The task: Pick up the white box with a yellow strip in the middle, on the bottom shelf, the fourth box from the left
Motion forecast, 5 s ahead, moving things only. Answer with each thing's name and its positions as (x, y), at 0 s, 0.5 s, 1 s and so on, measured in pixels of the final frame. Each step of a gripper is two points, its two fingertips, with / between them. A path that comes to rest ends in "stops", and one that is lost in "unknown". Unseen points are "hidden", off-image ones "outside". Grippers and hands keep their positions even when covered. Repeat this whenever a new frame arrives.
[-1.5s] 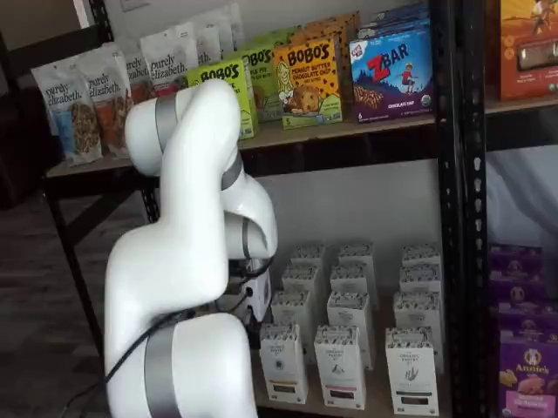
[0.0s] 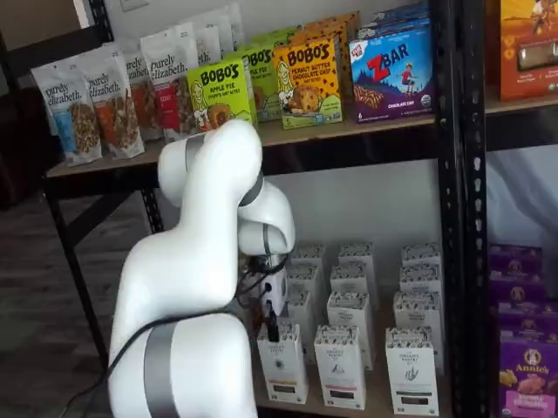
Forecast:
white box with yellow strip: (283, 364) (283, 364) (283, 364) (283, 364) (283, 364) (283, 364) (282, 366) (279, 367) (273, 368) (267, 369) (266, 363)
gripper: (274, 332)/(282, 310) (274, 338)/(282, 316) (276, 343)/(283, 321) (276, 345)/(283, 325) (277, 346)/(283, 328) (276, 347)/(282, 330) (276, 346)/(280, 332) (273, 347)/(278, 332) (266, 348)/(271, 333) (258, 350)/(264, 334) (258, 343)/(265, 326)

